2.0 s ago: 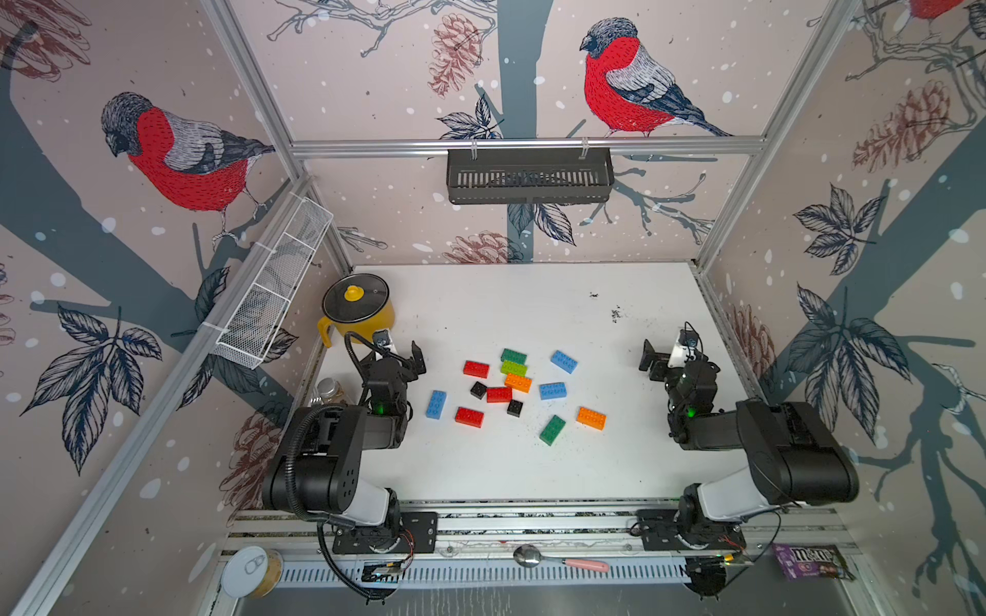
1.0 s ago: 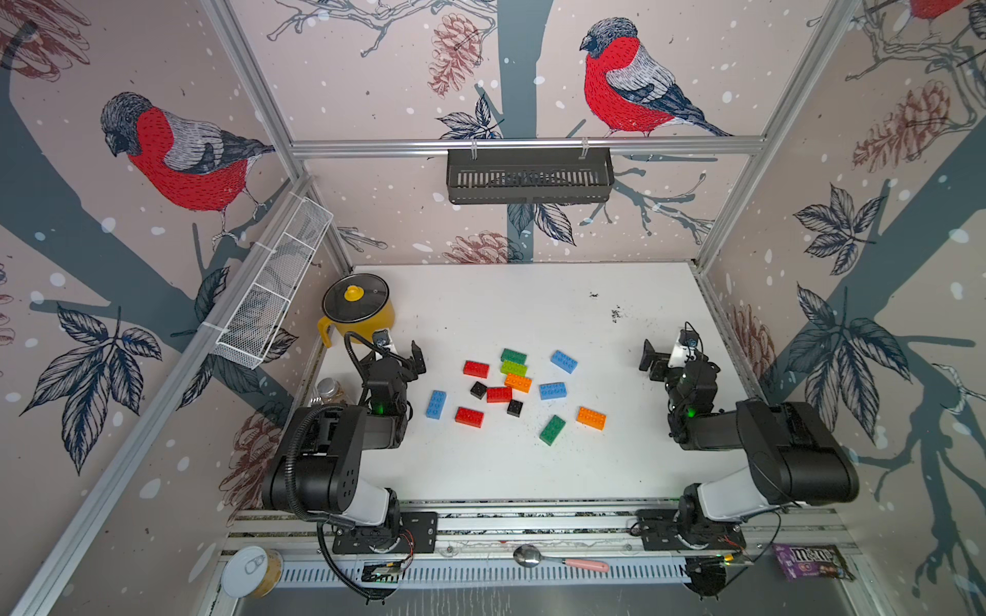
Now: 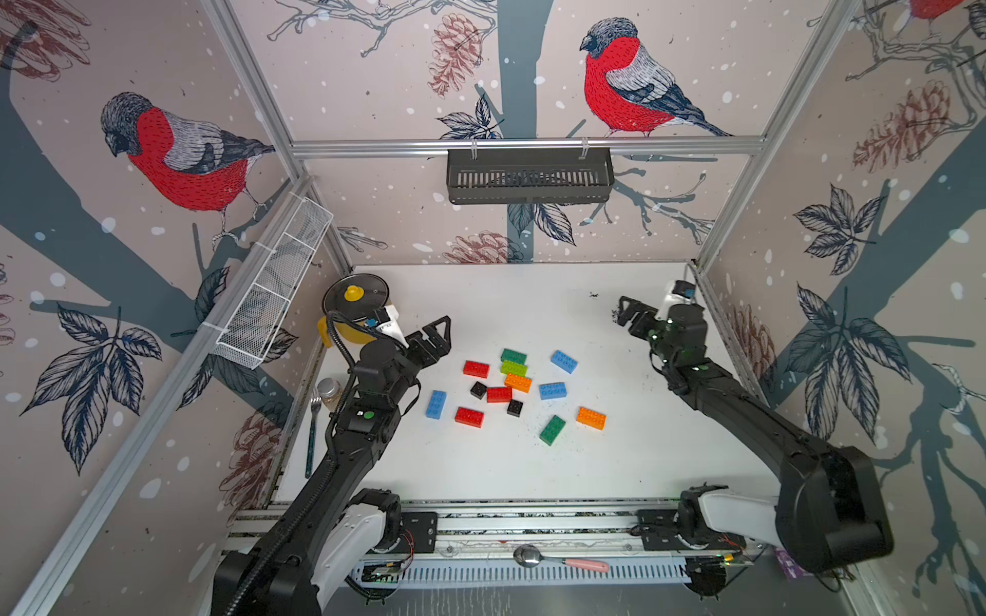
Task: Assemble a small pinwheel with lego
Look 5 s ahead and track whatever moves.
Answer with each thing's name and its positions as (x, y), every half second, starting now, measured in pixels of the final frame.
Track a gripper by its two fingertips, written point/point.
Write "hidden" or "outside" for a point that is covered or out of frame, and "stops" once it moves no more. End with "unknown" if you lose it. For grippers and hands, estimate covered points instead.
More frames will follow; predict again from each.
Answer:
robot's left gripper: (422, 332)/(449, 319) (473, 363)/(497, 364) (471, 363)/(496, 364) (468, 363)/(494, 362) (467, 366)/(493, 364) (468, 369)/(494, 366) (468, 368)/(494, 366) (458, 369)/(485, 367) stops
robot's right gripper: (621, 299)/(652, 312) (553, 353)/(584, 343) (553, 366)/(577, 356) (558, 367)/(574, 360) (568, 364)/(580, 362) (573, 383)/(585, 383) (565, 375)/(591, 373) (547, 399)/(574, 383) (544, 393)/(571, 376) (541, 390)/(559, 380) (542, 390)/(555, 383)

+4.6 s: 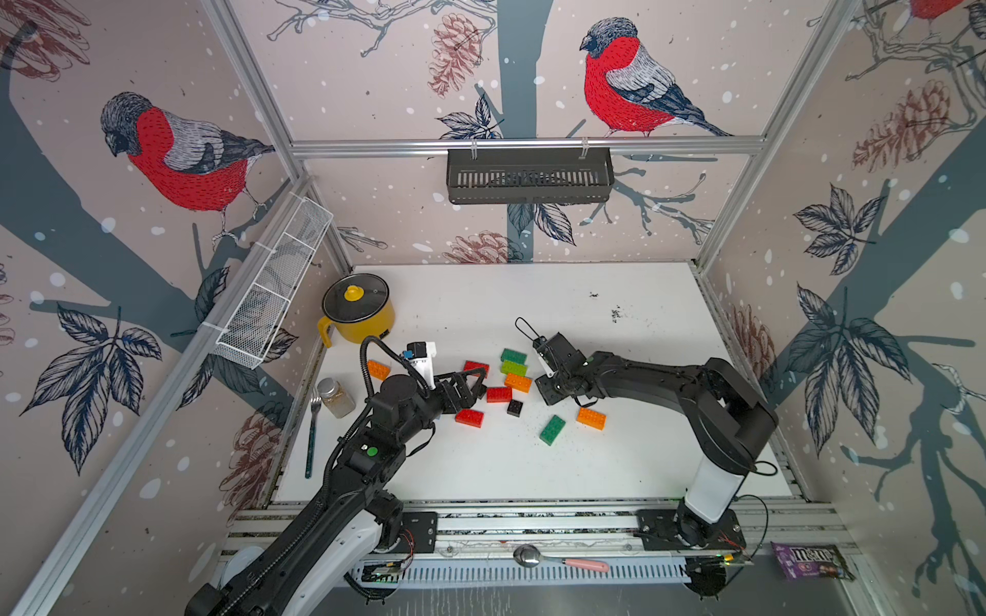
robot's left gripper: (458, 374)/(484, 371) (458, 375)/(484, 371) (480, 374)/(504, 377) stops
robot's right gripper: (540, 391)/(558, 381) (542, 385)/(553, 380) (571, 341)/(582, 341) (572, 349)/(582, 349) (570, 354)/(580, 354) (571, 354)/(581, 354) (570, 355)/(583, 355) (569, 359)/(584, 358) (569, 359)/(584, 359) (562, 345)/(587, 344) (580, 407)/(616, 406)

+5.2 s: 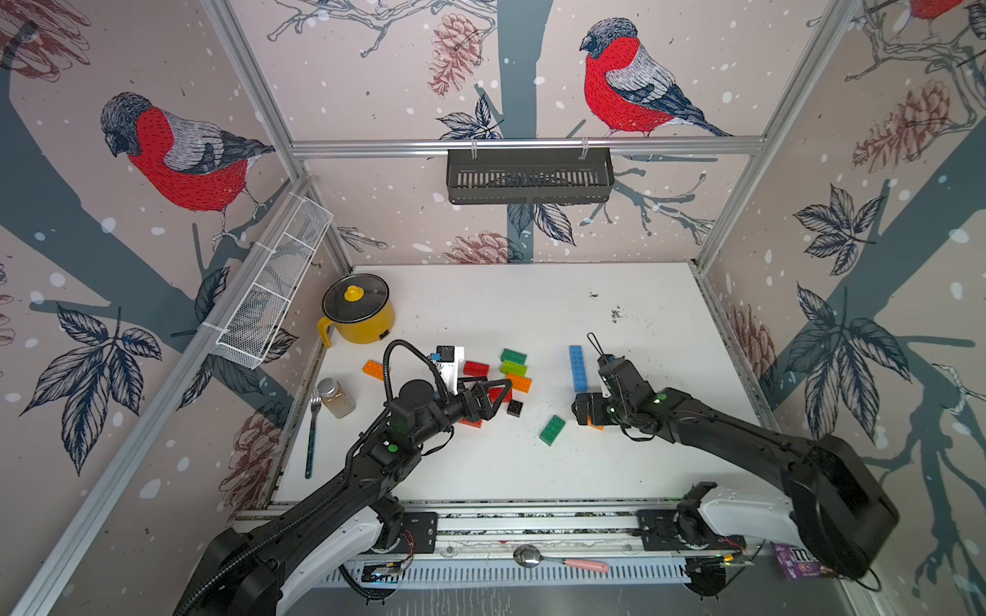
orange lego brick: (592, 417) hidden hidden hidden hidden hidden hidden hidden (587, 364) stops
robot's left gripper: (488, 379)/(511, 382) (491, 382)/(513, 387) (490, 384)/(512, 388) (491, 386)/(513, 389) (491, 386)/(513, 389) (494, 383)/(517, 389) (512, 383)/(537, 401) (513, 390)/(539, 409) stops
robot's right gripper: (573, 408)/(609, 407) (562, 422)/(595, 418) (570, 422)/(591, 418) (574, 420)/(590, 417) (575, 420)/(588, 417) (572, 401)/(584, 399) (590, 358)/(602, 357) (580, 356)/(592, 355) stops

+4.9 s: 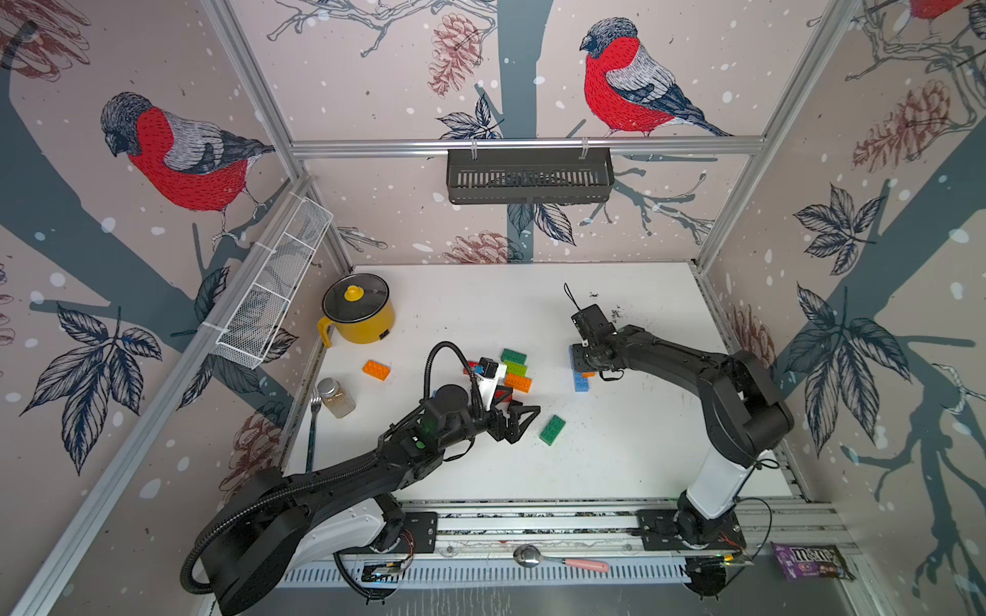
robot's left gripper: (514, 390)/(539, 410) (513, 390)/(539, 409) (513, 389)/(539, 409) (513, 389)/(539, 408) (513, 388)/(538, 407) (513, 388)/(538, 407) (512, 388)/(538, 406) (512, 388)/(538, 406) (510, 387)/(538, 402) (492, 410)/(522, 404) (459, 436)/(491, 417)
robot's right gripper: (579, 361)/(591, 360) (579, 361)/(590, 360) (578, 363)/(589, 362) (576, 359)/(587, 358) (575, 356)/(586, 355) (575, 354)/(586, 353) (587, 366)/(599, 365) (586, 366)/(604, 365) (585, 358)/(603, 357) (577, 365)/(614, 362) (572, 371)/(607, 367)

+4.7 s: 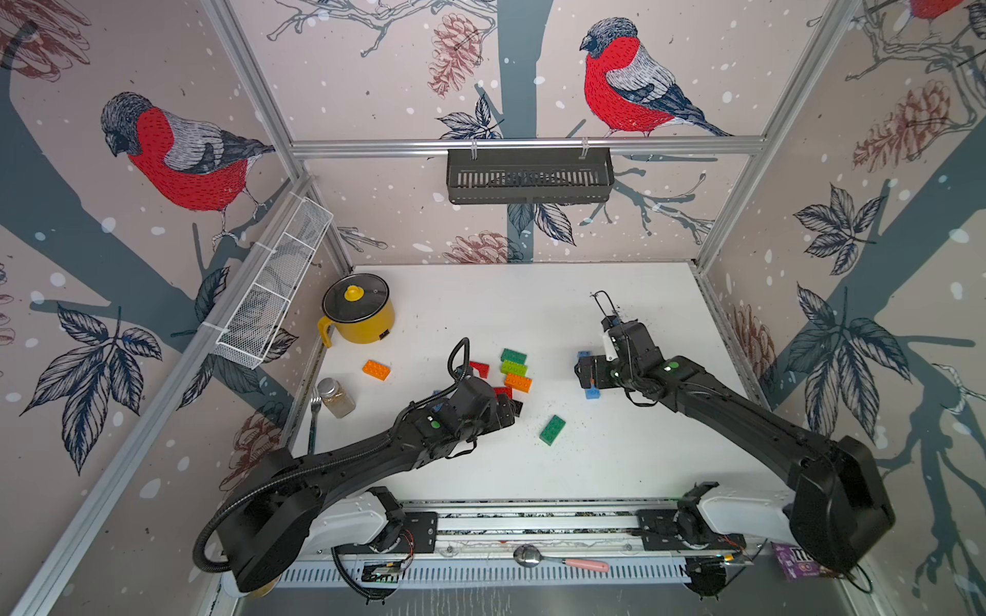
red lego brick: hidden hidden hidden hidden hidden hidden hidden hidden hidden (540, 375) (566, 375)
robot's left gripper: (481, 417)/(513, 406) (457, 430)/(487, 410) (457, 422)/(477, 409) (451, 429)/(470, 420) (460, 433)/(479, 424) (459, 432)/(477, 423) (460, 434)/(476, 426) (462, 435)/(474, 429) (479, 401)/(493, 399) (524, 374)/(533, 385) (559, 370)/(562, 382)
robot's right gripper: (576, 369)/(612, 366) (568, 371)/(602, 367) (567, 369)/(601, 364) (564, 372)/(597, 366) (564, 374)/(597, 368) (565, 375)/(598, 369) (566, 374)/(599, 368) (568, 372)/(601, 368) (596, 347)/(630, 353) (611, 345)/(644, 357) (592, 356)/(622, 366)

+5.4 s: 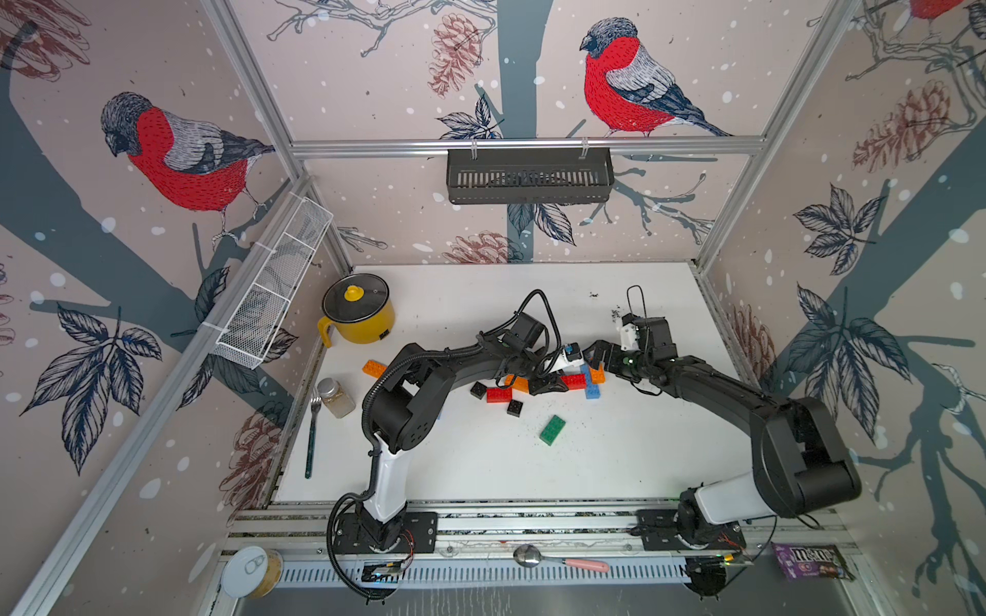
red lego brick: (572, 382) (575, 379) (579, 376) (582, 374) (582, 373) (583, 373) stops
robot's left gripper: (565, 378)/(567, 389) (571, 369)/(574, 380) (571, 372)/(573, 382) (574, 371)/(577, 381) (576, 373)/(579, 383) (577, 371)/(582, 381) (580, 375)/(584, 385) (581, 375)/(585, 384) (582, 372)/(586, 382) stops

